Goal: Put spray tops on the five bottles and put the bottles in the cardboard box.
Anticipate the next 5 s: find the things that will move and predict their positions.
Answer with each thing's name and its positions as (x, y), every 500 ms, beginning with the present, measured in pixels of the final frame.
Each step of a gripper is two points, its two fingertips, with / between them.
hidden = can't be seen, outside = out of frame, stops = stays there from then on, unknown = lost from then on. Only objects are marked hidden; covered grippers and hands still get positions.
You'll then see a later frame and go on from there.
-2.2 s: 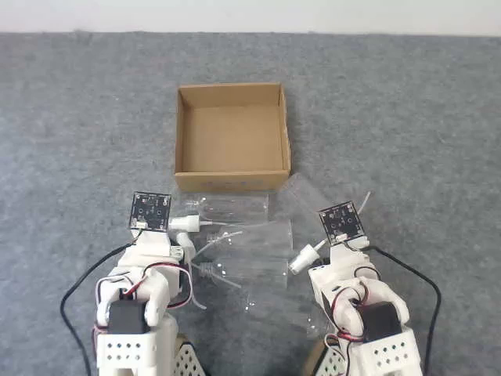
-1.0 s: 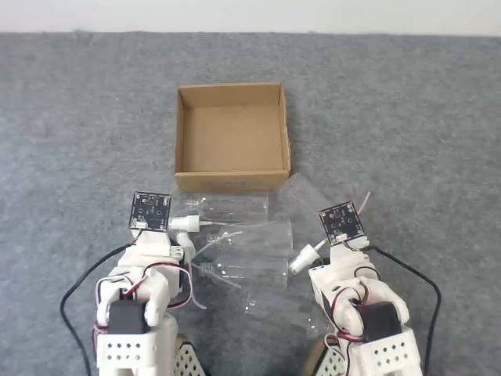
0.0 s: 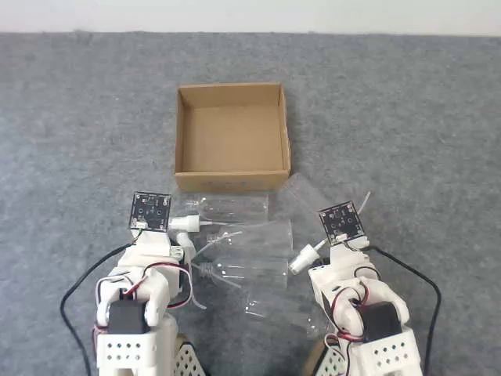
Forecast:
right gripper: (341, 229)/(334, 231) (341, 229)/(334, 231) (341, 229)/(334, 231) (341, 229)/(334, 231) (339, 229)/(332, 232) (341, 229)/(332, 232) (359, 222)/(344, 228) (385, 211)/(362, 221) (370, 198)/(342, 218) (345, 192)/(315, 217) (332, 193)/(302, 217)

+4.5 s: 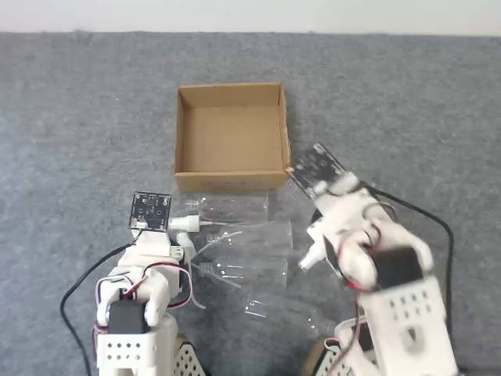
clear plastic bottle: (312, 204) (312, 205) (311, 207) (309, 209) (310, 210) (327, 205) (344, 196) (349, 197) (359, 218) (367, 227) (371, 234)
white spray top with tube: (330, 239) (330, 239) (330, 239) (330, 243) (328, 247) (328, 250) stops
right gripper: (345, 192)/(315, 217) (332, 193)/(302, 217) (321, 194)/(292, 218) (319, 196)/(292, 218) (320, 195)/(294, 212) (341, 193)/(313, 196) (363, 194)/(337, 181) (368, 204)/(349, 180) (372, 231)/(363, 202) (378, 242)/(374, 212) (381, 254)/(380, 216)

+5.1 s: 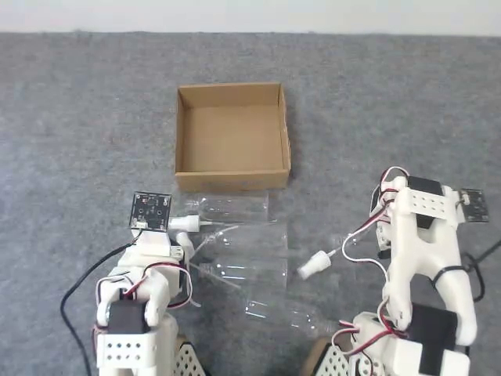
clear plastic bottle: (371, 237) (368, 244) (368, 244) (373, 239) (377, 234) (382, 228) (383, 219) (375, 223) (372, 228) (371, 231) (370, 233)
right gripper: (380, 258)/(380, 217) (384, 263)/(379, 219) (387, 261)/(380, 215) (393, 251)/(378, 218) (398, 241)/(377, 221) (403, 233)/(376, 220) (398, 231)/(381, 203) (384, 241)/(383, 208) (379, 249)/(382, 213) (382, 263)/(382, 213) (398, 274)/(382, 214)

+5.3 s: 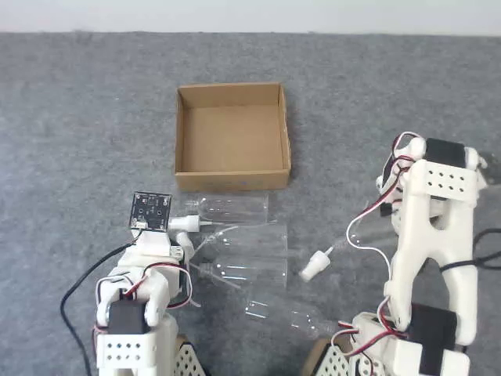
right gripper: (417, 271)/(382, 214) (407, 249)/(374, 224) (397, 227)/(366, 234) (387, 205)/(359, 244) (371, 202)/(353, 249) (364, 206)/(355, 256) (366, 211)/(361, 260) (368, 215)/(365, 259) (368, 219)/(365, 259) (369, 222)/(364, 258) (366, 223)/(361, 258)

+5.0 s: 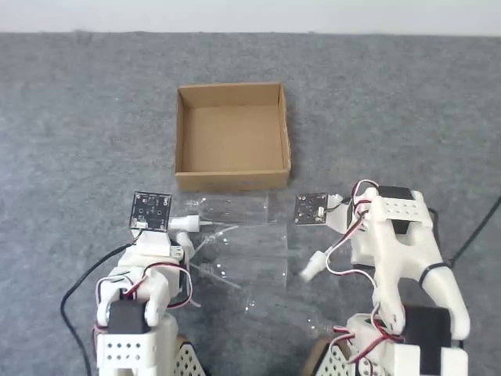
clear plastic bottle: (366, 237) (366, 231) (348, 219) (330, 210) (338, 197) (339, 201) (341, 203) stops
left gripper: (153, 223)/(160, 223) (153, 223)/(160, 223) (153, 223)/(160, 223) (153, 223)/(160, 223) (153, 223)/(160, 223) (153, 223)/(160, 223) (148, 223)/(157, 223) (142, 220)/(156, 221) (142, 215)/(166, 216) (144, 216)/(174, 218) (153, 226)/(183, 228)
right gripper: (366, 223)/(361, 258) (369, 221)/(357, 258) (356, 204)/(338, 234) (343, 196)/(318, 223) (351, 186)/(324, 209) (352, 190)/(324, 212) (354, 192)/(326, 214) stops

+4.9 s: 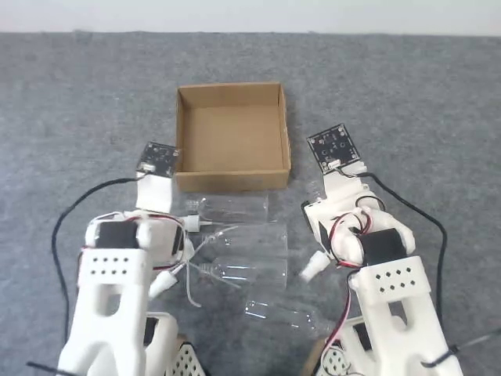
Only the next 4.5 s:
white spray top with tube: (187, 262) (188, 269) (182, 272) (180, 275) (179, 277) (179, 277) (179, 277) (177, 274) (167, 256) (167, 232)
white spray top with tube: (184, 264) (184, 266) (180, 269) (180, 277) (181, 285) stops
white spray top with tube: (186, 262) (186, 262) (184, 262) (180, 271) (177, 280) stops
left gripper: (149, 222)/(180, 225) (169, 238)/(197, 241) (162, 245)/(189, 248) (165, 245)/(188, 248) (168, 245)/(186, 248) (168, 246)/(185, 248) (168, 247)/(185, 249) (167, 244)/(182, 246) (158, 228)/(173, 229) (153, 205)/(168, 204)

